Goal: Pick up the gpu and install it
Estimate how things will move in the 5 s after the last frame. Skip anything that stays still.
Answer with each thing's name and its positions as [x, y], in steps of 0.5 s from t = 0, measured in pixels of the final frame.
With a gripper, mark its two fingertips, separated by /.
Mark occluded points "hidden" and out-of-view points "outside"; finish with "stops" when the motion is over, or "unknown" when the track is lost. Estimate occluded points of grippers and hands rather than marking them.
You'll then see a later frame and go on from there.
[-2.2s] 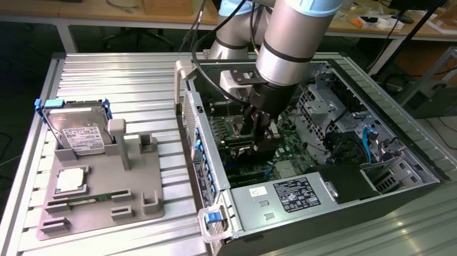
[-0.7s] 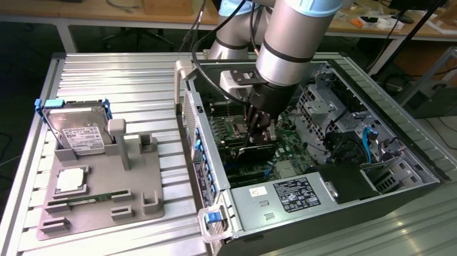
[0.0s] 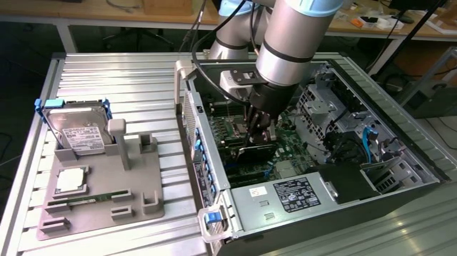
gripper: [248, 143]/[249, 144] [248, 143]/[249, 144] [248, 146]/[248, 146] [247, 148]/[247, 148] [248, 143]/[248, 143] [243, 139]/[243, 140] [231, 140]/[231, 140] [224, 140]/[224, 141] [219, 141]/[219, 141] stops

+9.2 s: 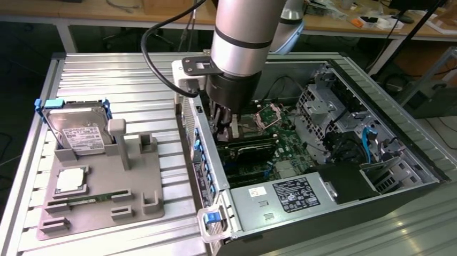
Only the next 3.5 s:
gripper: [217, 142]/[217, 142] [214, 140]/[214, 141] [214, 141]/[214, 141] [213, 143]/[213, 143] [220, 143]/[220, 143] [228, 142]/[228, 142] stops

